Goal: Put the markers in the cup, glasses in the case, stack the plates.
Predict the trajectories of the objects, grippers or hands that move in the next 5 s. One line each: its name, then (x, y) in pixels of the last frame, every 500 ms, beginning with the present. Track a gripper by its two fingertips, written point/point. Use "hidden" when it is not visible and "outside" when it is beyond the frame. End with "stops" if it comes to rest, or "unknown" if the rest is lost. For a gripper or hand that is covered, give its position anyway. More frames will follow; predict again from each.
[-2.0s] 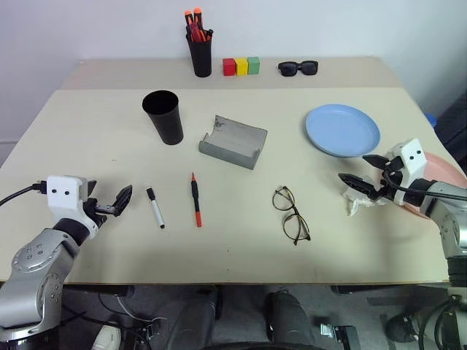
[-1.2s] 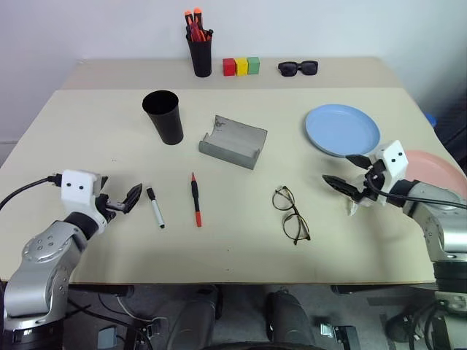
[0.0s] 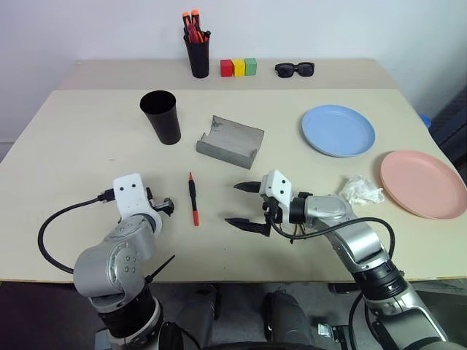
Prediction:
white marker with black cap: (153, 208) (145, 202) (116, 81) (130, 71) hidden hidden (161, 116) (163, 115) (164, 115) (166, 115) hidden
red and black pen: (193, 198) (193, 198) (193, 198) (188, 199) (186, 199) (187, 199) (187, 199) (181, 182) (142, 103) (125, 52) (135, 78)
blue plate: (339, 131) (339, 131) (339, 131) (330, 128) stops
left gripper: (146, 204)/(155, 203) (139, 194)/(147, 193) (112, 76)/(118, 76) (126, 69)/(133, 69) (122, 74)/(142, 71) (117, 92)/(156, 85) (164, 177)/(195, 176) (168, 179)/(186, 179) (135, 97)/(146, 96) (120, 44)/(129, 43) (126, 62)/(138, 60)
right gripper: (224, 219)/(233, 186) (223, 217)/(234, 184) (215, 135)/(241, 110) (206, 121)/(234, 101) (199, 123)/(228, 104) (207, 139)/(232, 116) (242, 190)/(254, 157) (242, 192)/(254, 161) (227, 178)/(244, 147) (212, 149)/(234, 119) (205, 140)/(230, 115)

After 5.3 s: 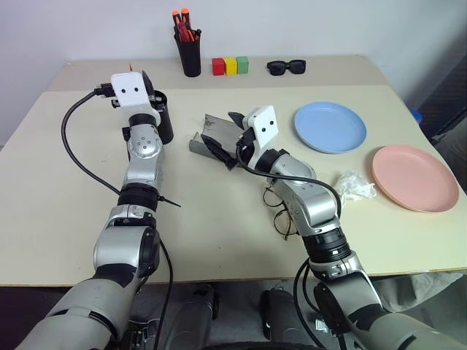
white marker with black cap: hidden hidden (155, 122) (156, 122) (155, 122) (158, 121) (162, 120) stops
red and black pen: (140, 94) hidden (151, 110) (153, 110) (152, 110) (155, 110) (158, 109) stops
grey glasses case: (223, 141) (223, 141) (219, 141) (220, 141) (217, 144) (214, 160) (211, 177) (211, 181) stops
left gripper: (129, 73)/(143, 70) (140, 57)/(178, 56) (191, 97)/(220, 103) (204, 129)/(222, 145) (212, 159)/(217, 163) (208, 176)/(212, 181) (205, 192)/(208, 198) (216, 166)/(221, 184) (222, 195)/(227, 216) (221, 208)/(225, 230) (216, 208)/(222, 228)
right gripper: (201, 134)/(228, 112) (218, 136)/(244, 112) (240, 131)/(267, 107) (248, 136)/(275, 112) (253, 184)/(271, 153) (253, 190)/(270, 159) (253, 195)/(269, 165) (273, 195)/(290, 169) (282, 201)/(302, 184) (277, 208)/(297, 195) (284, 206)/(287, 201)

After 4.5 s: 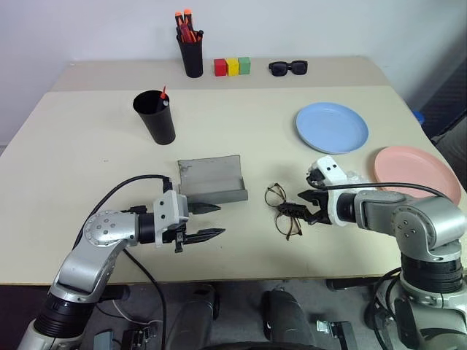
grey glasses case: (212, 181) (212, 181) (211, 181) (210, 182) (209, 182) (209, 183) (209, 185) (210, 192) (211, 198) (213, 199) (215, 198)
thin-framed eyeglasses: (283, 211) (285, 210) (246, 180) (217, 174) (208, 184) (209, 189) (210, 190) hidden hidden hidden hidden
blue plate: (332, 128) (332, 128) (331, 128) (329, 127) (328, 127) (328, 127) (328, 127) (328, 127) (328, 127) (338, 124) (362, 116)
left gripper: (221, 208)/(225, 230) (216, 208)/(222, 228) (176, 196)/(187, 212) (156, 196)/(169, 209) (157, 188)/(168, 198) (171, 174)/(179, 181) (191, 163)/(194, 170) (198, 171)/(198, 176) (204, 179)/(204, 182) (219, 183)/(220, 186) (234, 190)/(235, 193)
right gripper: (277, 208)/(297, 195) (284, 206)/(287, 201) (247, 175)/(249, 171) (217, 169)/(219, 165) (205, 180)/(216, 170) (217, 190)/(232, 171) (238, 198)/(250, 171) (253, 198)/(265, 170) (288, 170)/(303, 151) (319, 150)/(332, 139) (347, 148)/(355, 139)

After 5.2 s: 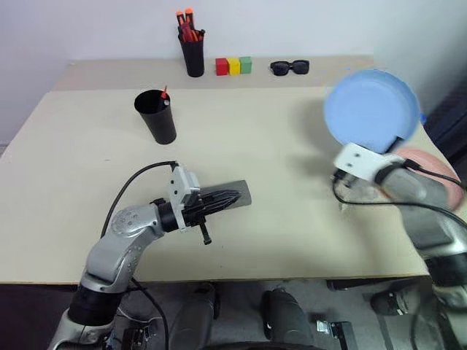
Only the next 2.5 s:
blue plate: (372, 113) (431, 181) (420, 174) (418, 175) stops
left gripper: (240, 192)/(242, 195) (260, 194)/(261, 198) (258, 195)/(259, 198) (257, 191)/(258, 194) (256, 188)/(257, 191) (245, 176)/(247, 179)
right gripper: (358, 147)/(365, 139) (409, 187)/(416, 174) (355, 180)/(388, 158) (373, 179)/(396, 164) (392, 178)/(403, 169) (396, 179)/(401, 173)

